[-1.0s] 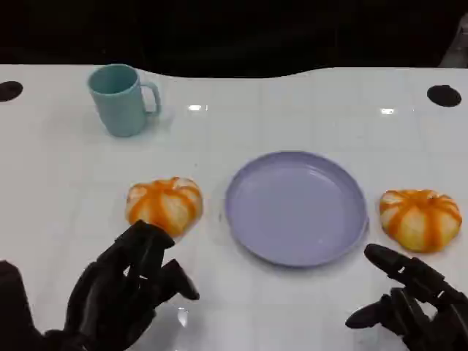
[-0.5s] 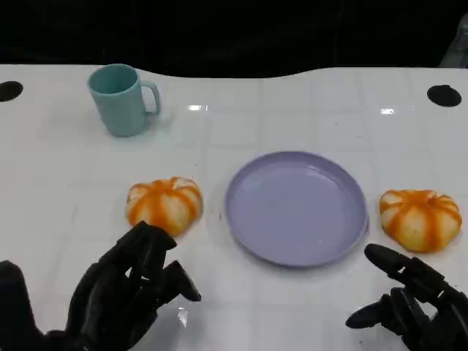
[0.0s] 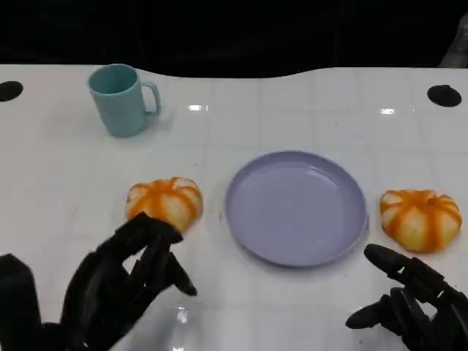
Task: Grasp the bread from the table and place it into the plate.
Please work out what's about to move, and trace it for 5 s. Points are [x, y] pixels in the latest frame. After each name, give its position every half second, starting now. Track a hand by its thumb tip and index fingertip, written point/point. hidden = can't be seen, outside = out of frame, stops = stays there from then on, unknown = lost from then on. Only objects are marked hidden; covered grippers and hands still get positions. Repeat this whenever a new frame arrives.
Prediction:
orange striped bread: [165, 208] [165, 208] [165, 208] [165, 208] [165, 208] [165, 207] [165, 206] [180, 162] [230, 131] [279, 162] [301, 180]
left robot hand: [195, 293]/[181, 238] [201, 257]/[203, 203] [175, 245]/[201, 167] [165, 241]/[188, 171] [163, 233]/[182, 179] [167, 228]/[186, 183] [169, 225]/[185, 184] [185, 180]/[196, 140] [231, 155]/[247, 110] [272, 184]/[298, 142] [294, 199]/[323, 161]

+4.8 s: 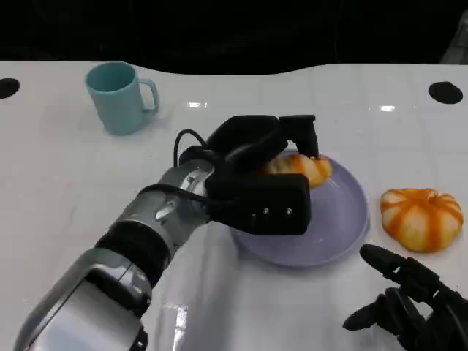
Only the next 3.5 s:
orange striped bread: [295, 174] [309, 188] [282, 227] stops
left robot hand: [287, 195]/[316, 157] [303, 205]/[334, 167] [290, 206]/[322, 146] [295, 198]/[322, 139] [300, 189]/[321, 133] [267, 216]/[273, 162] [225, 251]/[212, 199] [192, 280]/[164, 229]

